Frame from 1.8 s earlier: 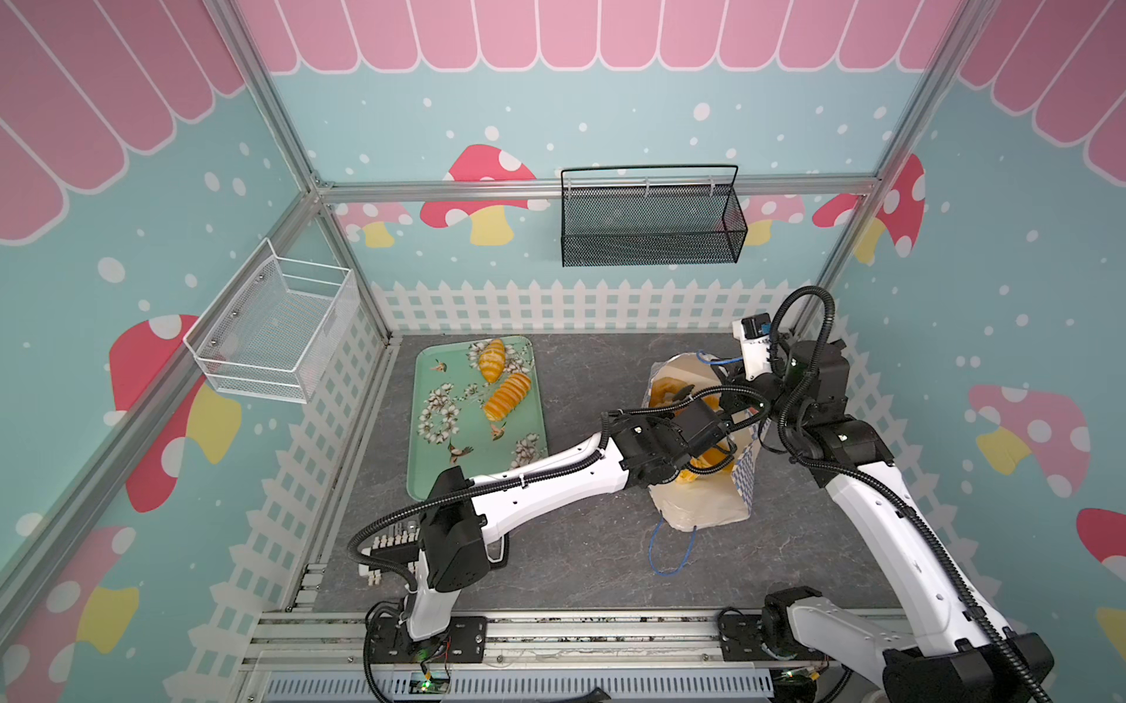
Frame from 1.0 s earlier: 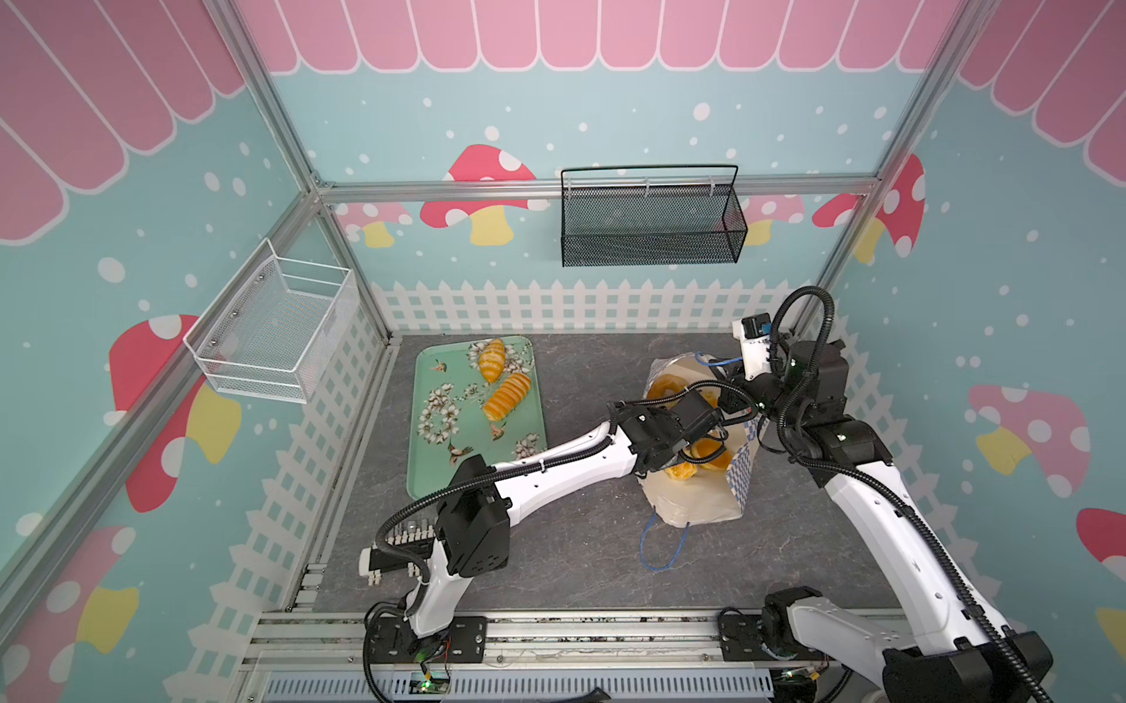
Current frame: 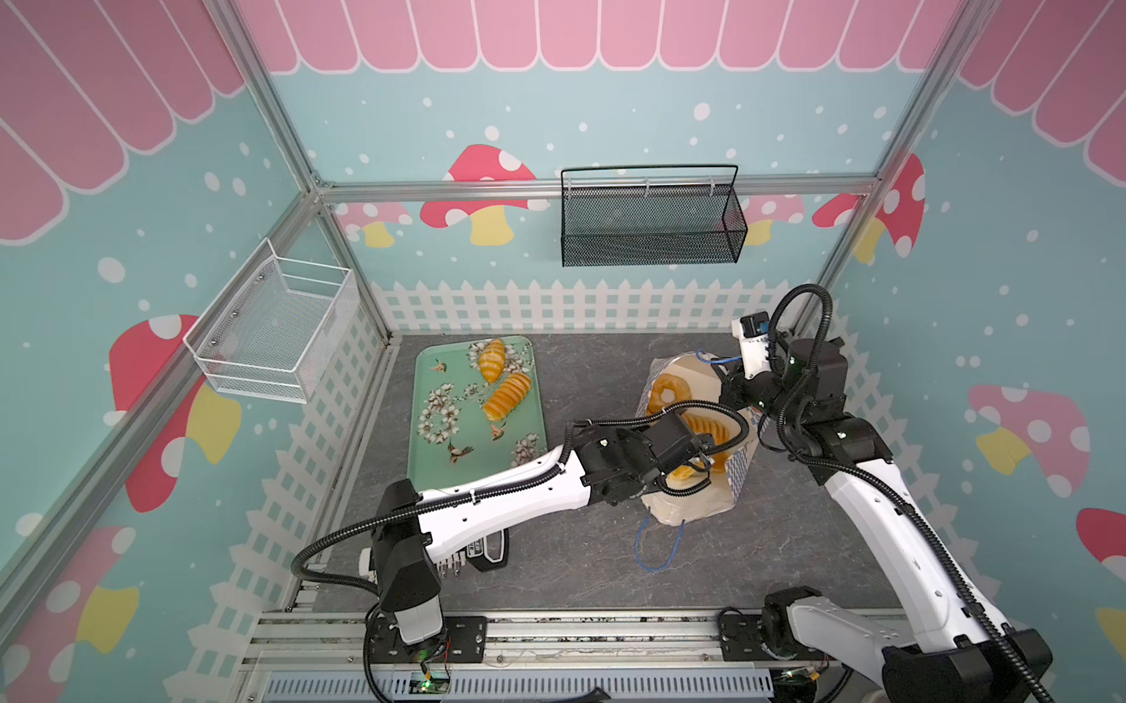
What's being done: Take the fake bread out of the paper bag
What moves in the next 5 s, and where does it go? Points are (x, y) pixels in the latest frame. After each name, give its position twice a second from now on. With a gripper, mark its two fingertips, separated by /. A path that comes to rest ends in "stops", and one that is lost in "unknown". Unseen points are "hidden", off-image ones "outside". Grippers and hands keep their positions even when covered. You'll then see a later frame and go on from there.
robot's left gripper: (643, 439)/(648, 459) (643, 428)/(649, 448) (648, 431)/(653, 451) (648, 436)/(651, 448) (651, 451)/(654, 464) (640, 447)/(644, 460) (632, 463)/(637, 482) (636, 458)/(640, 479) (637, 451)/(639, 475) (637, 457)/(637, 481) (645, 460)/(643, 481)

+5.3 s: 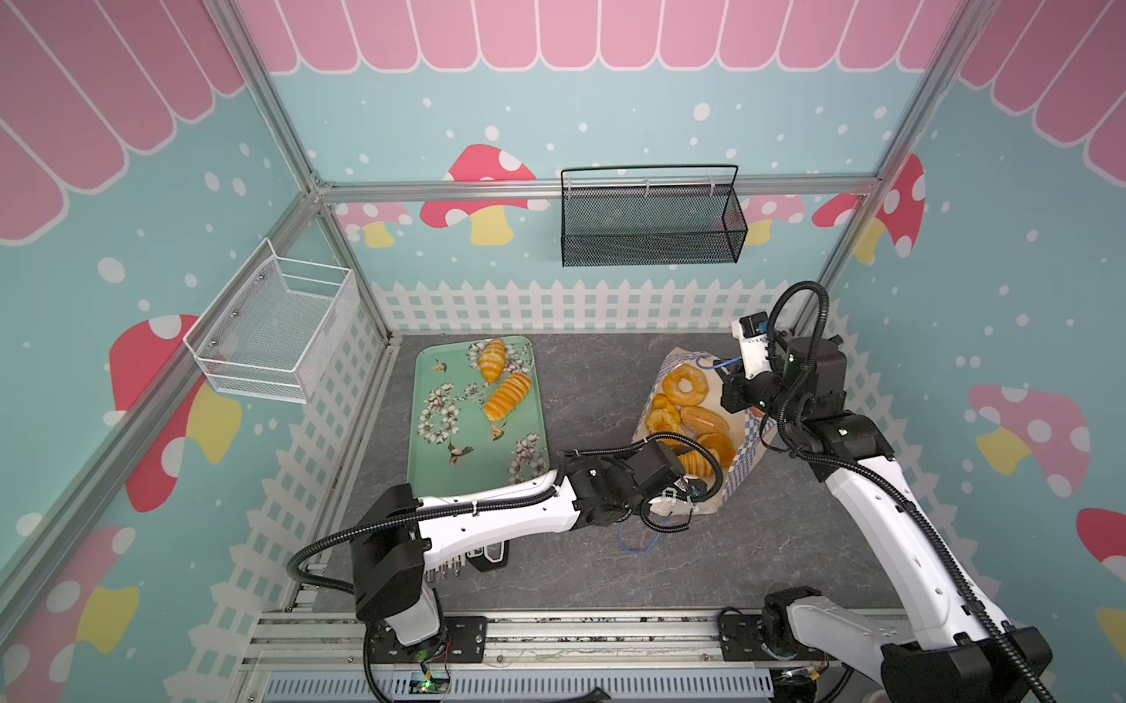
ridged bread roll: (691, 460) (679, 440) (648, 412) (575, 384) (537, 409) (523, 418) stops
robot's left gripper: (645, 463)/(644, 474) (638, 453)/(638, 465) (582, 448)/(587, 460) (507, 420)/(517, 428) (494, 430)/(503, 434) (486, 432)/(495, 436) (485, 430)/(501, 437) (480, 425)/(499, 433) (487, 434)/(502, 440) stops

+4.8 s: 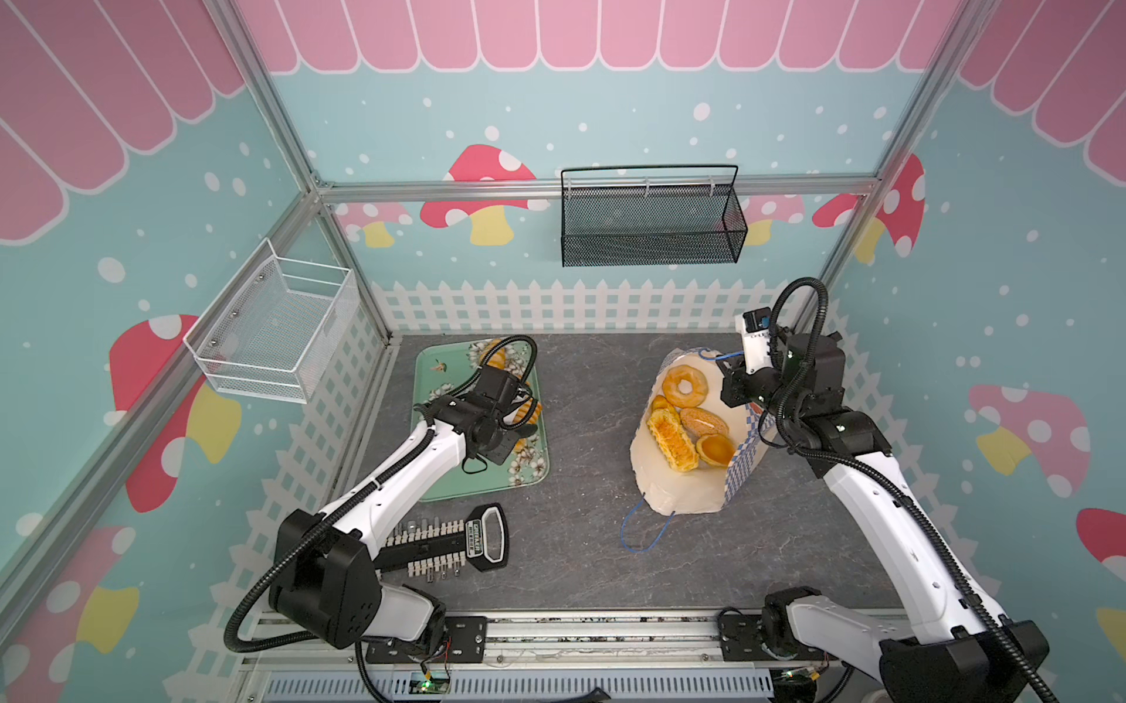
robot's left gripper: (488, 436)/(499, 443) (484, 429)/(500, 440) (503, 413)/(518, 426) (600, 438)/(608, 458) (644, 464)/(647, 481) (656, 471)/(654, 485) (666, 472)/(661, 487) (673, 476)/(668, 492) (674, 475)/(667, 491) (677, 462)/(674, 471) (682, 454)/(681, 465)

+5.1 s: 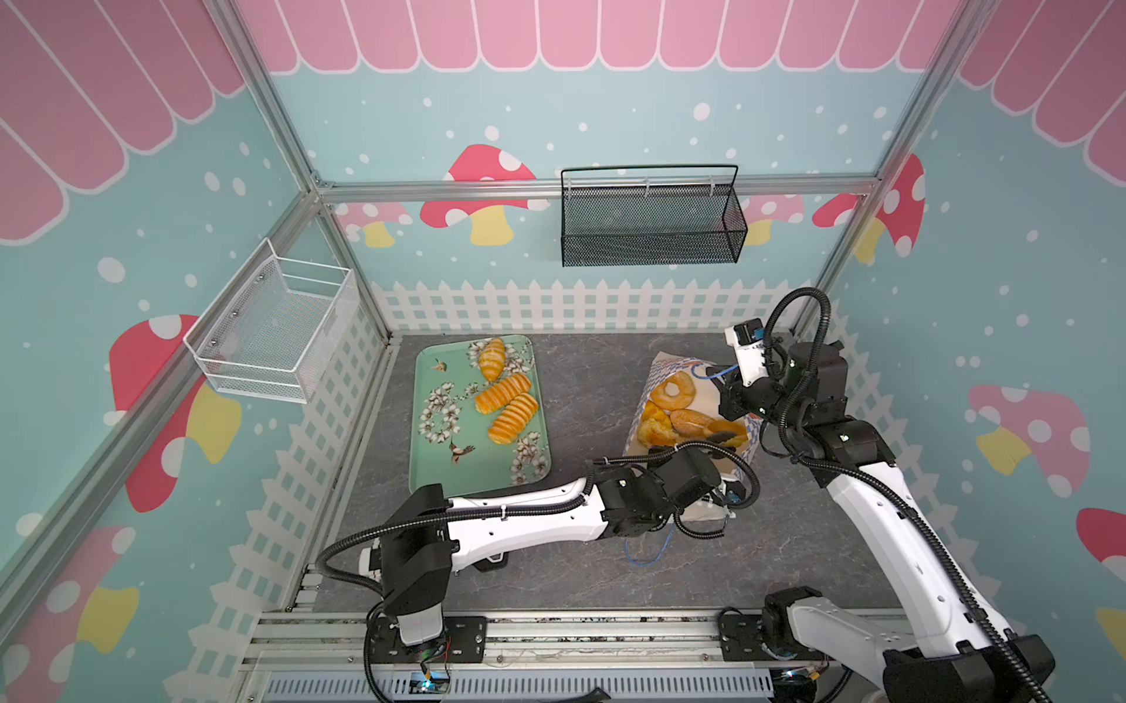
paper bag with blue handles: (691, 438) (695, 438) (698, 438) (699, 439) (701, 428) stops
small round bun: (727, 438) (723, 430) (692, 449) (668, 438) (647, 394) (603, 368) (537, 359) (514, 376) (519, 365) (521, 355) (515, 352)
long twisted yellow bread: (667, 441) (672, 440) (678, 445) (682, 448) (683, 437) (691, 422) stops
robot's left gripper: (682, 453)/(680, 464) (655, 448)/(660, 459) (625, 461)/(631, 473) (605, 455)/(612, 465) (558, 432)/(566, 440) (522, 418)/(529, 422) (474, 411)/(481, 409) (467, 432)/(473, 428) (475, 413)/(481, 408) (487, 380)/(492, 376) (486, 388)/(491, 383)
robot's right gripper: (706, 370)/(707, 370) (707, 368)/(707, 368) (714, 364)/(714, 364) (719, 362)/(719, 362) (716, 355)/(716, 355) (706, 343)/(706, 343) stops

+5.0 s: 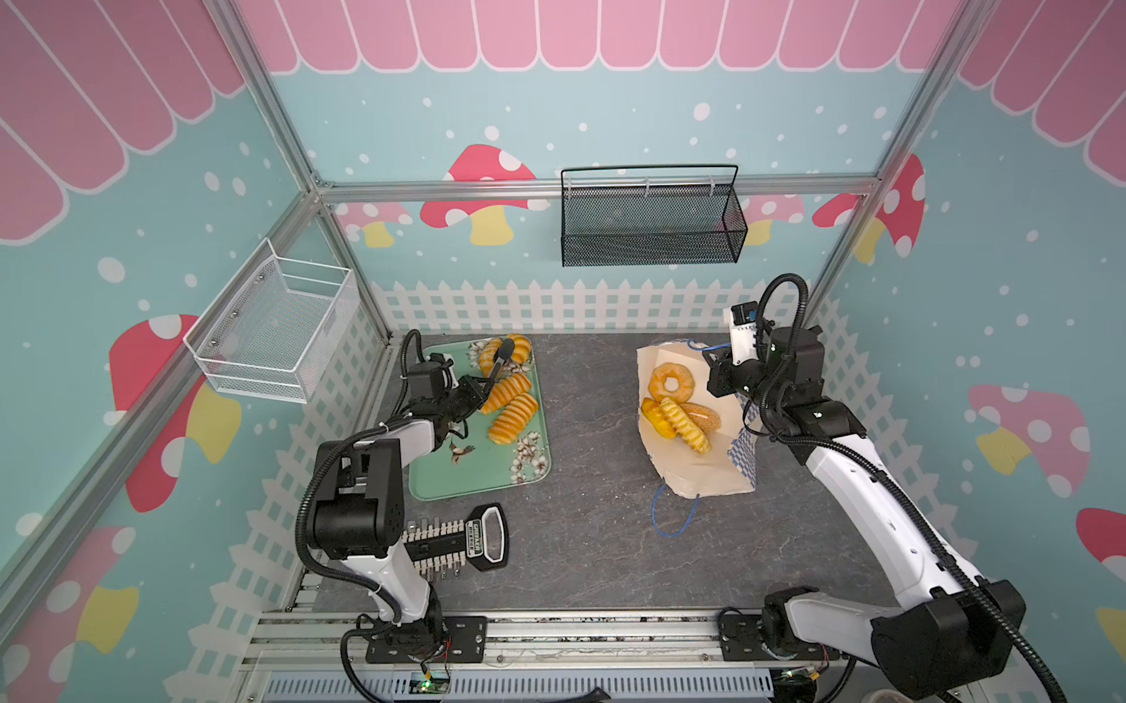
robot's left gripper: (487, 387)/(492, 382) (480, 394)/(487, 388) (473, 396)/(484, 388) (473, 386)/(483, 380) (479, 373)/(490, 372) (548, 397)/(557, 408) (610, 455)/(612, 471) (635, 455)/(631, 467) (646, 447)/(640, 458) stops

